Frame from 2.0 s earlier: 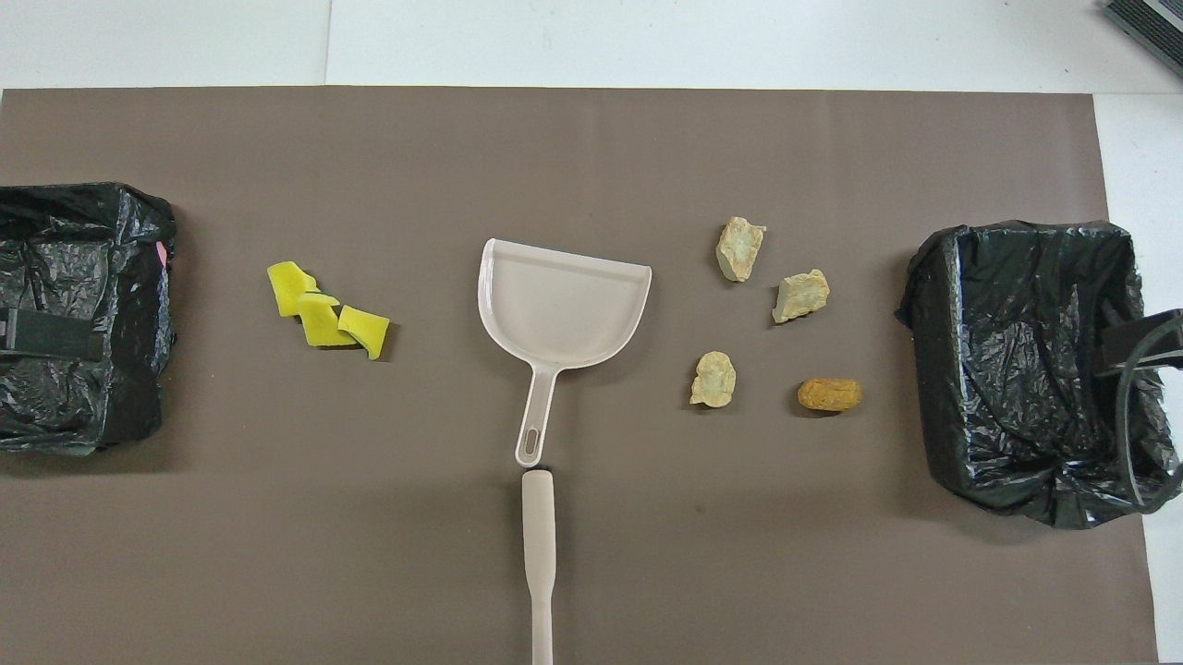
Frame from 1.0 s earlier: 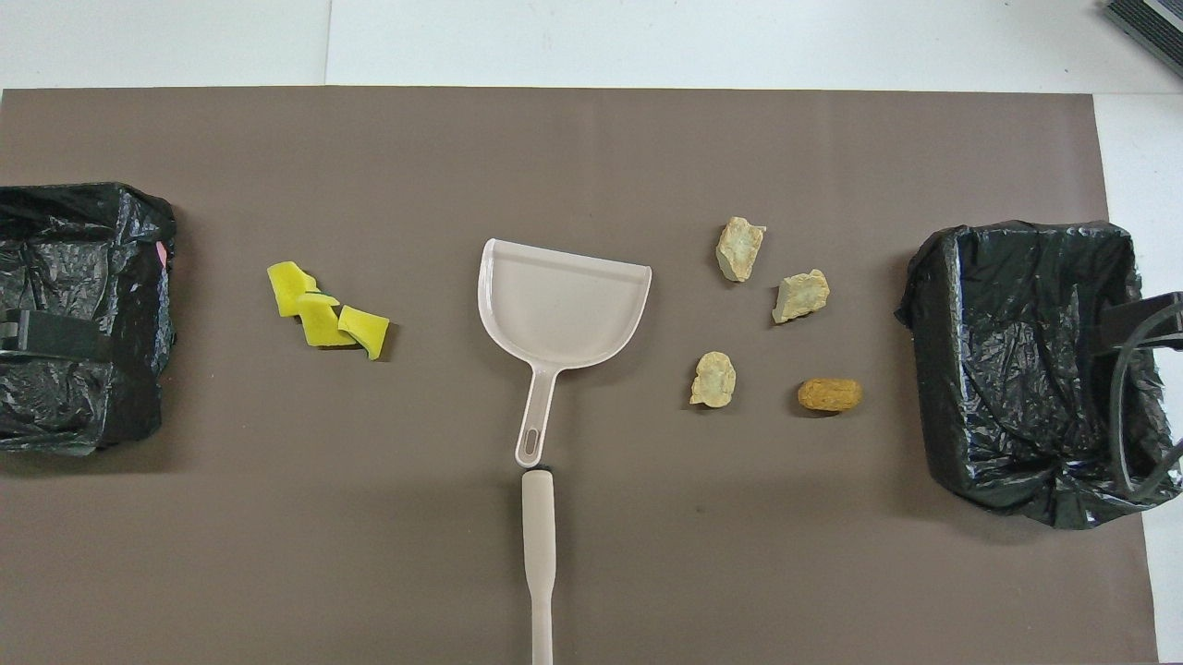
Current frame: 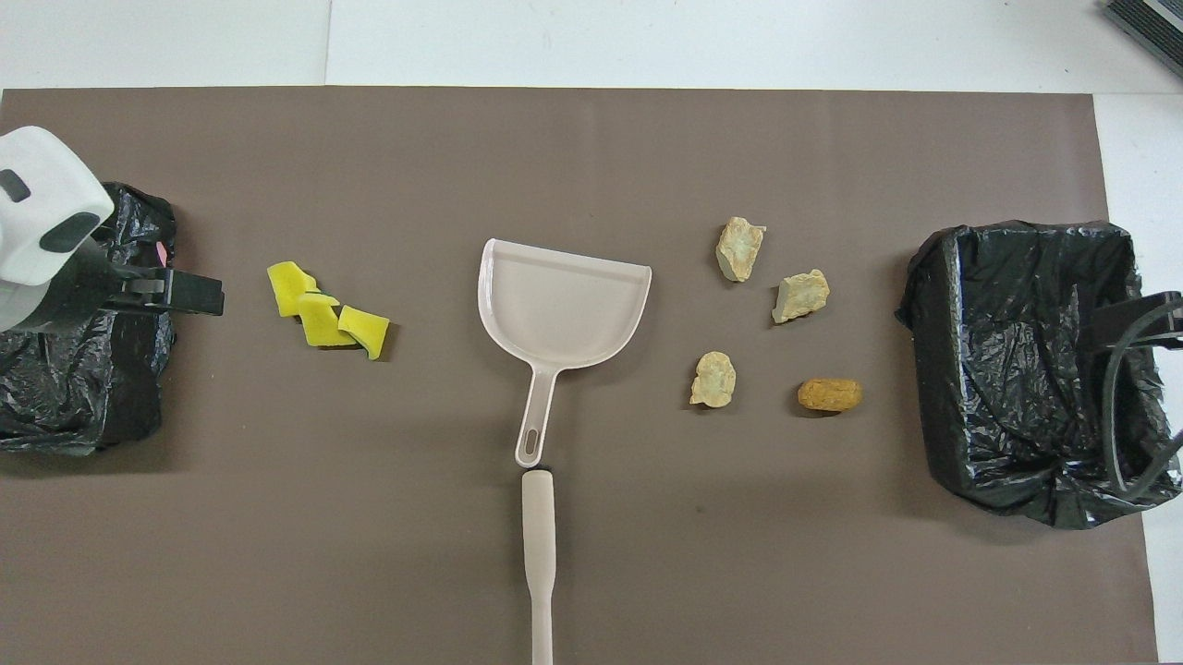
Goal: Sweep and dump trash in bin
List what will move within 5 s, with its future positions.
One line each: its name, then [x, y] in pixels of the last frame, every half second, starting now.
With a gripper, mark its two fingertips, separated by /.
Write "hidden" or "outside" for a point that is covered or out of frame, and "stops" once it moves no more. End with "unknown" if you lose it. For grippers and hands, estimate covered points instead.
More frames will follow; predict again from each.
beige hand brush: [540, 578] [540, 578] [540, 578] [540, 578] [540, 578] [540, 578] [540, 578] [540, 578] [541, 579] [520, 581] [426, 548]
robot's left gripper: [213, 300]/[115, 297] [233, 306]/[139, 303] [284, 296]/[195, 288] [338, 332]/[254, 326] [410, 469]/[326, 464] [514, 593]/[433, 586] [556, 609]/[484, 603] [570, 628]/[498, 624] [564, 637]/[503, 633] [546, 642]/[526, 641] [461, 623]/[438, 626]
robot's right gripper: outside/[1095, 338] outside/[1086, 342] [1094, 327]/[996, 330] [925, 329]/[834, 328] [851, 337]/[764, 333] [818, 343]/[734, 341] [785, 358]/[704, 356] [785, 361]/[705, 359] [785, 364]/[705, 363] [785, 366]/[705, 365] [756, 372]/[676, 370]

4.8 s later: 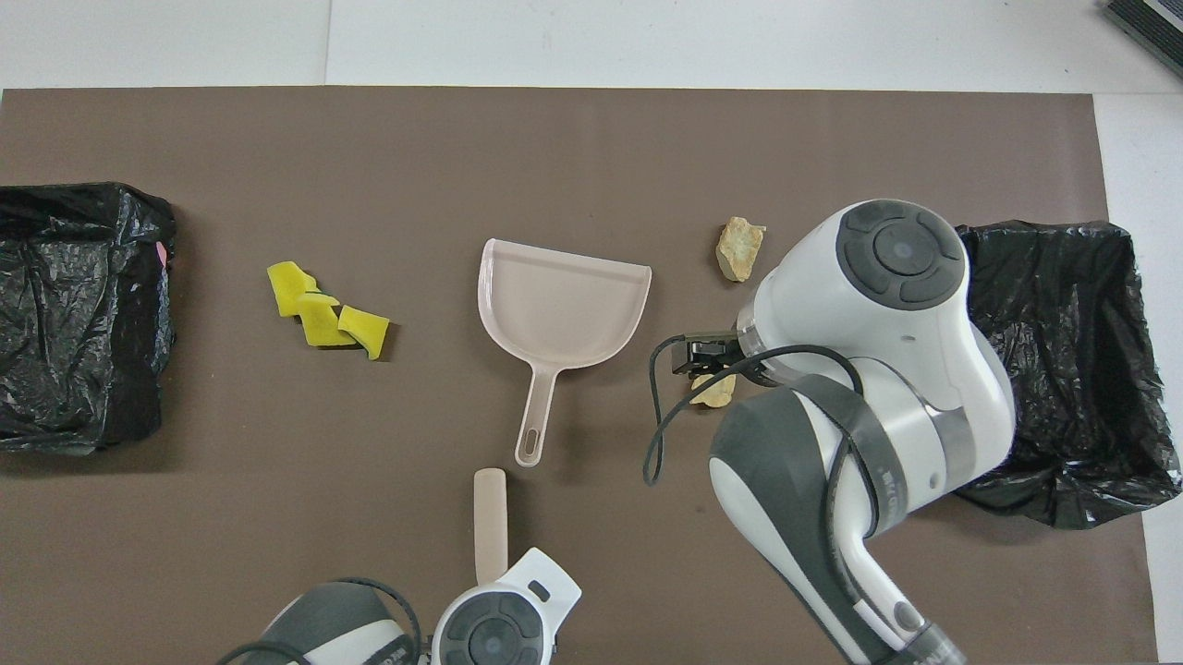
beige dustpan: [560, 320] [560, 320] [560, 320] [560, 320] [562, 322] [575, 316] [619, 299] [630, 326] [613, 331] [585, 327] [569, 329]
beige hand brush: [492, 582] [339, 504] [214, 359] [207, 291] [209, 287] [206, 284] [215, 305] [276, 350] [349, 383] [434, 402] [470, 397]
yellow sponge piece: [290, 286] [290, 286] [290, 286] [290, 286] [290, 286] [290, 286] [296, 289] [325, 300] [385, 319] [467, 334] [503, 333]
yellow sponge piece: [323, 321] [323, 321] [323, 321] [323, 321] [323, 321] [323, 321] [327, 325] [343, 342] [398, 363] [479, 377] [517, 377]
yellow sponge piece: [364, 331] [364, 331] [364, 331] [364, 331] [364, 331] [364, 331] [367, 332] [384, 336] [438, 352] [519, 370] [555, 372]
robot's left gripper: [505, 643]/[484, 644] [351, 570]/[326, 572] [202, 427]/[177, 424] [197, 350]/[174, 347] [198, 349]/[175, 346] [199, 346]/[177, 343] [225, 363]/[204, 364] [276, 411]/[256, 414] [367, 437]/[348, 440] [449, 457]/[431, 460] [506, 459]/[487, 463]
robot's right gripper: [776, 369]/[697, 369] [719, 370]/[641, 362] [604, 395]/[532, 381] [575, 409]/[509, 395] [556, 401]/[531, 395] [581, 396]/[557, 396] [690, 344]/[670, 359] [717, 332]/[707, 354] [695, 319]/[693, 343] [670, 314]/[669, 337] [647, 321]/[646, 344]

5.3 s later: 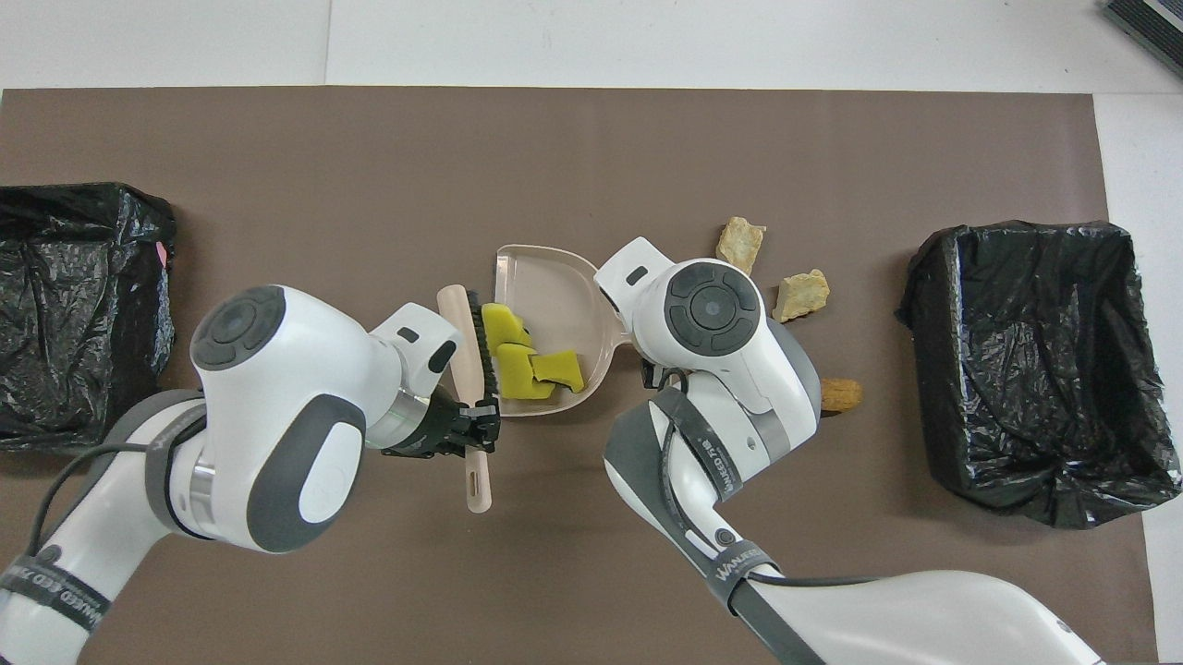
beige dustpan: [564, 331] [551, 327] [556, 332] [558, 348] [556, 356] [556, 358] [577, 346] [628, 325] [760, 300] [916, 300] [1068, 323]
beige hand brush: [470, 386] [429, 362] [395, 342] [374, 332] [416, 347] [451, 381] [422, 403] [398, 430] [504, 490] [562, 515] [555, 524]
yellow sponge piece: [503, 327] [477, 281] [482, 288] [488, 305] [487, 311] [510, 329] [543, 325] [592, 303] [721, 279] [873, 274] [1019, 295]
yellow sponge piece: [519, 373] [505, 364] [511, 371] [517, 388] [515, 396] [514, 397] [532, 384] [579, 364] [711, 345] [870, 345] [1019, 371]
yellow sponge piece: [558, 369] [542, 364] [549, 369] [554, 384] [551, 391] [549, 393] [568, 384] [617, 367] [754, 346] [917, 343] [1070, 365]
robot's left gripper: [488, 441]/[469, 446] [446, 421]/[426, 426] [404, 393]/[385, 397] [370, 384]/[351, 388] [425, 403]/[406, 404] [460, 447]/[441, 446] [421, 438]/[401, 438] [393, 498]/[370, 500] [533, 553]/[512, 555] [578, 571]/[558, 573] [583, 560]/[533, 566]
robot's right gripper: [649, 320]/[648, 343] [642, 320]/[640, 343] [648, 321]/[647, 344] [652, 336]/[651, 359] [651, 343]/[650, 366] [648, 347]/[647, 370] [656, 342]/[654, 365] [722, 321]/[719, 345] [875, 288]/[874, 314] [1032, 285]/[1032, 311] outside

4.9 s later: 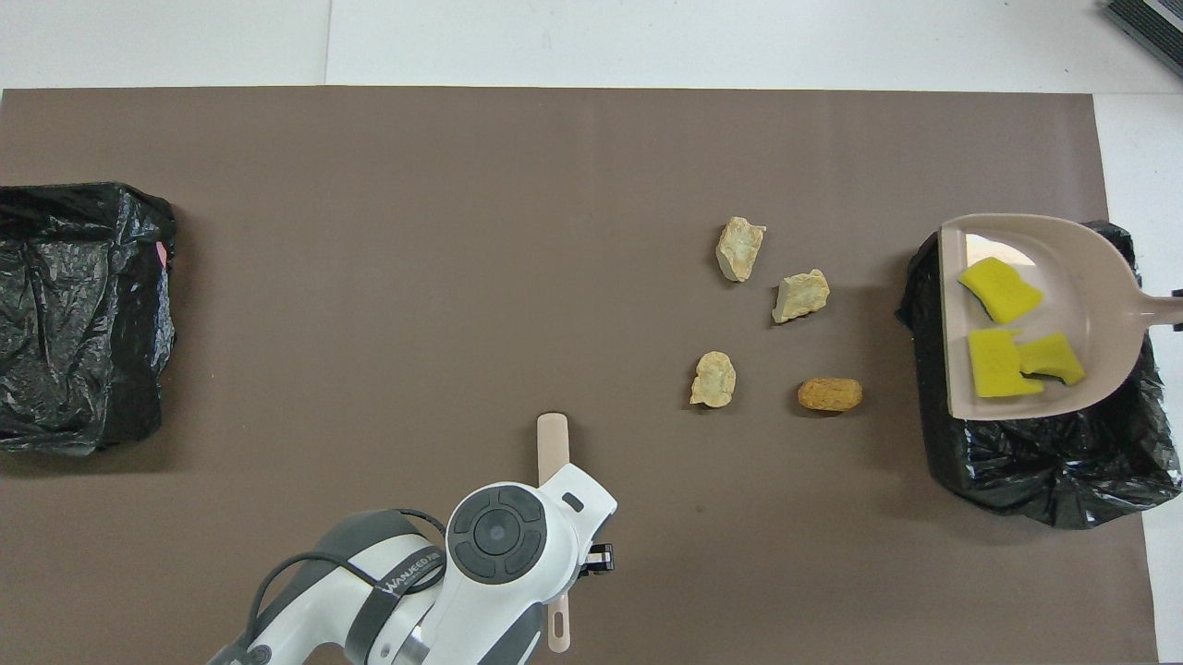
beige dustpan: [1048, 316] [1147, 351] [1178, 360] [1181, 363] [1181, 360] [1181, 360] [1094, 330] [952, 290] [810, 251] [676, 254] [593, 248]
yellow sponge piece: [1000, 288] [1092, 322] [1113, 332] [1113, 332] [1117, 329] [1086, 321] [1079, 320] hidden hidden [1079, 320] [1079, 320]
yellow sponge piece: [1000, 364] [1090, 397] [1092, 405] [1044, 404] [1042, 403] [1042, 403] hidden hidden hidden [1042, 403] [1042, 403]
yellow sponge piece: [1050, 358] [1141, 388] [1140, 389] [1095, 394] [1093, 399] [1097, 413] [1098, 416] hidden hidden [1098, 416] [1098, 416]
robot's left gripper: [581, 565]/[539, 569] [521, 446]/[449, 462] [323, 353]/[250, 363] [184, 355]/[89, 357] [129, 355]/[21, 355] [113, 345]/[6, 348] [97, 344]/outside stops
robot's right gripper: outside outside outside outside outside outside outside [1086, 333]/[1061, 354] [874, 331]/[846, 338] [703, 334]/[677, 336] [592, 314]/[568, 313]

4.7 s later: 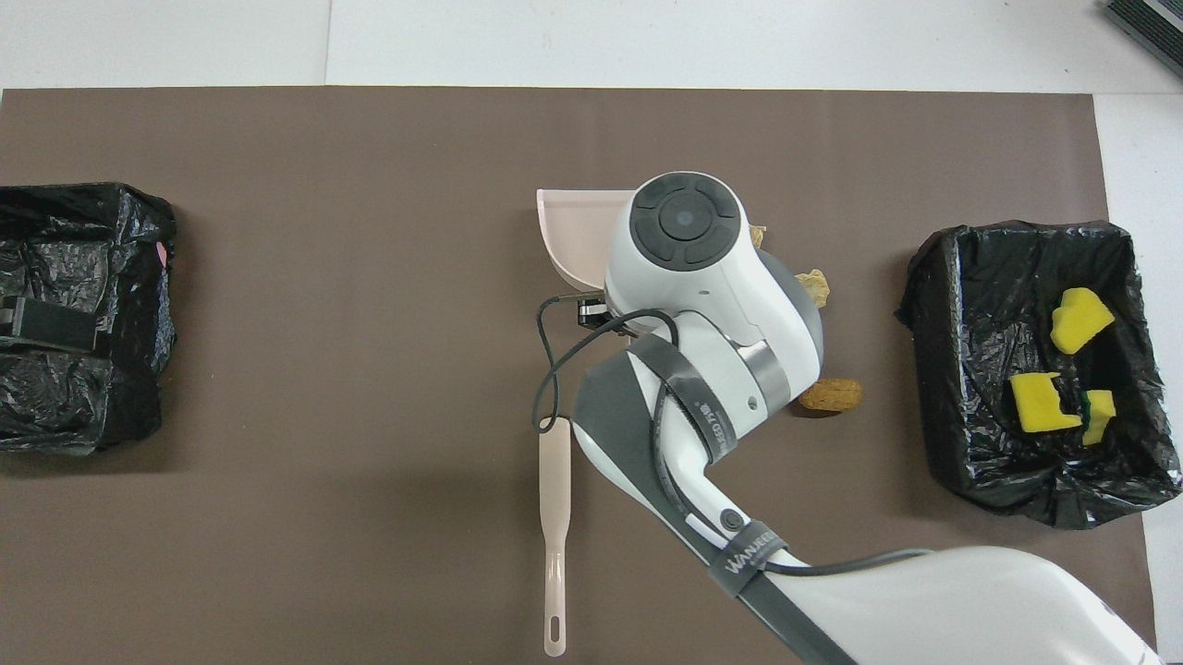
beige dustpan: [619, 255] [573, 242] stops
robot's right gripper: [651, 326]/[626, 327] [572, 313]/[549, 311] [605, 294]/[537, 290] [614, 290]/[534, 282] [647, 359]/[559, 347] [644, 444]/[558, 435] [641, 481]/[557, 475] [620, 524]/[542, 519] [604, 568]/[529, 563] [588, 588]/[524, 582] [580, 586]/[535, 582]

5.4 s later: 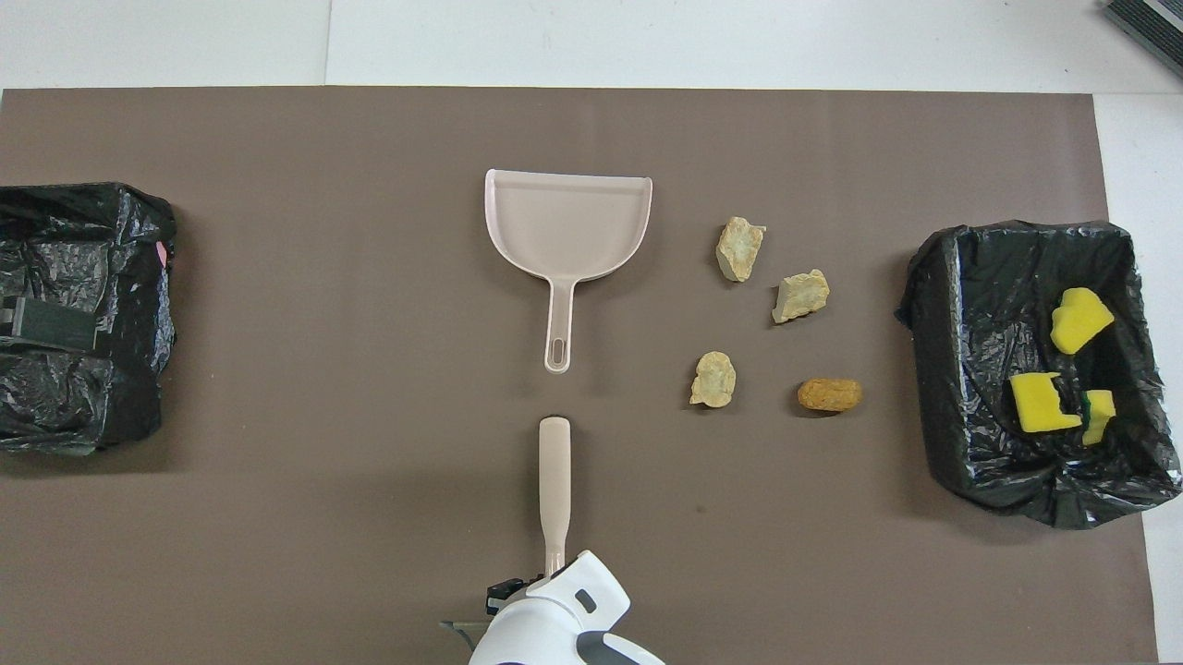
beige hand brush: [555, 526] [565, 518] [573, 506] [639, 458] [734, 416] [872, 388] [948, 379] [942, 367] [904, 348] [870, 328] [858, 320]
robot's right gripper: [575, 584]/[541, 581] [568, 581]/[548, 579] [576, 567]/[556, 564] [647, 523]/[625, 521] [747, 482]/[722, 483] [903, 452]/[878, 456] [1007, 437]/[984, 441] [983, 432]/[961, 436] [939, 397]/[919, 402] [901, 380]/[882, 384] [874, 375]/[857, 381]

